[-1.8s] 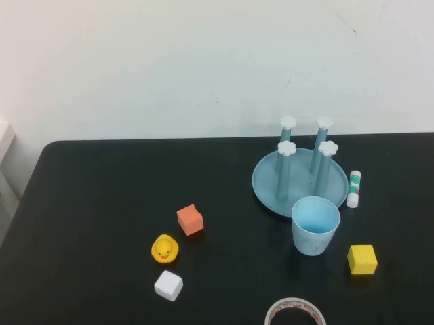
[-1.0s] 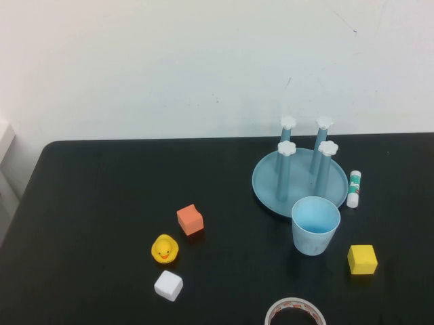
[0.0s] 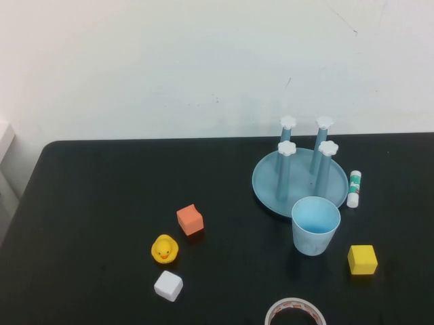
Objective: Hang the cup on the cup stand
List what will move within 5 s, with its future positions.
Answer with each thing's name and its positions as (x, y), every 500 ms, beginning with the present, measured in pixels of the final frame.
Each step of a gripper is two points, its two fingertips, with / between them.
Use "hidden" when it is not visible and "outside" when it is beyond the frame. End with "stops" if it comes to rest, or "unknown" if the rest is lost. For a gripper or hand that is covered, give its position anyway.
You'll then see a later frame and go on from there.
light blue cup: (315, 225) (315, 225) (315, 225) (315, 225) (319, 228) (285, 167) (160, 141) (132, 144) (99, 161) (89, 173) (71, 152)
robot's left gripper: outside outside outside outside (11, 210)/(12, 210) (36, 162)/(54, 130) (97, 188)/(89, 137) (102, 190)/(86, 132) (88, 172)/(71, 117) (74, 159)/(65, 112) (46, 141)/(42, 96)
robot's right gripper: outside outside outside (323, 210)/(344, 202) (323, 224)/(332, 221) (298, 165)/(299, 165) (174, 110)/(175, 108) (137, 109)/(138, 107) (97, 125)/(98, 121) (78, 163)/(86, 117) (83, 151)/(98, 96)

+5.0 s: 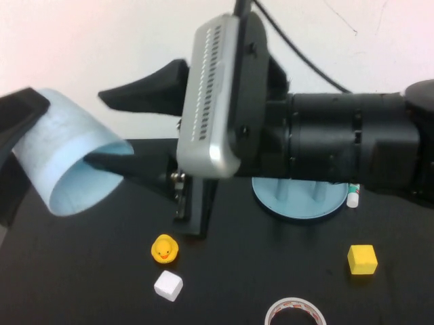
light blue cup: (71, 152) (119, 110) (184, 75) (292, 76) (304, 87) (294, 103) (284, 133) stops
robot's left gripper: (46, 141)/(42, 96) (62, 85)/(77, 51) (173, 35)/(202, 48) (299, 41)/(319, 77) (306, 62)/(326, 88) (293, 81)/(315, 100) (287, 83)/(315, 100) (316, 56)/(319, 59) outside outside outside
robot's right gripper: (83, 151)/(98, 96) (162, 96)/(188, 43) (380, 166)/(380, 165) (426, 252)/(426, 252) (410, 289)/(410, 289) (404, 301)/(404, 301) (402, 305)/(402, 305) (425, 254)/(425, 254) outside outside outside

